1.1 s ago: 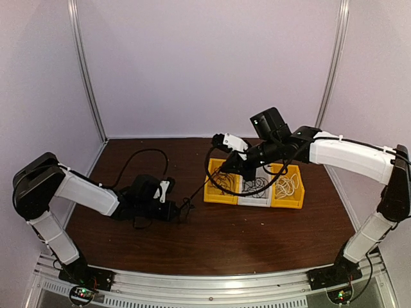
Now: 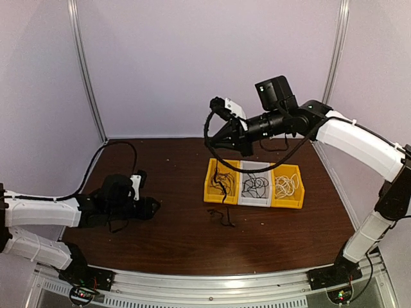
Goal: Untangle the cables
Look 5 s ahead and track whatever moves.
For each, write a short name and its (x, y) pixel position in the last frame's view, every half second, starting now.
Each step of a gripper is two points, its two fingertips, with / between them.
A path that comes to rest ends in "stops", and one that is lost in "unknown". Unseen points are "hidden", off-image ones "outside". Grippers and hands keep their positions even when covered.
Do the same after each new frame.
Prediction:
black cable: (221, 192) (195, 175) (204, 173) (202, 164) (229, 145) (258, 125) (271, 118) (260, 127) (264, 137) (257, 162) (254, 180)
robot's left gripper: (149, 203)/(160, 205) (126, 145)/(144, 147) (115, 152)/(131, 153) (112, 149)/(128, 150) (109, 146)/(125, 147) stops
robot's right gripper: (211, 144)/(211, 143) (208, 127)/(208, 126) (209, 120)/(209, 120) (210, 112)/(210, 112) (231, 76)/(231, 75) (272, 35)/(272, 35) (278, 59)/(278, 59) (271, 80)/(271, 80) (278, 80)/(278, 79) (267, 125)/(267, 125) (256, 156)/(256, 156)

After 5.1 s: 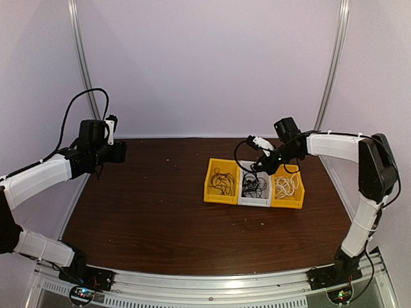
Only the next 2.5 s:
robot's left gripper: (110, 146)/(126, 148) (110, 146)/(126, 148) (111, 147)/(127, 149) (113, 150)/(133, 153) (116, 154)/(138, 158) (115, 146)/(138, 151)
robot's right gripper: (255, 168)/(255, 167) (255, 177)/(256, 176) (257, 177)/(260, 173) (265, 157)/(279, 141) (289, 132)/(310, 123) (300, 140)/(322, 135)

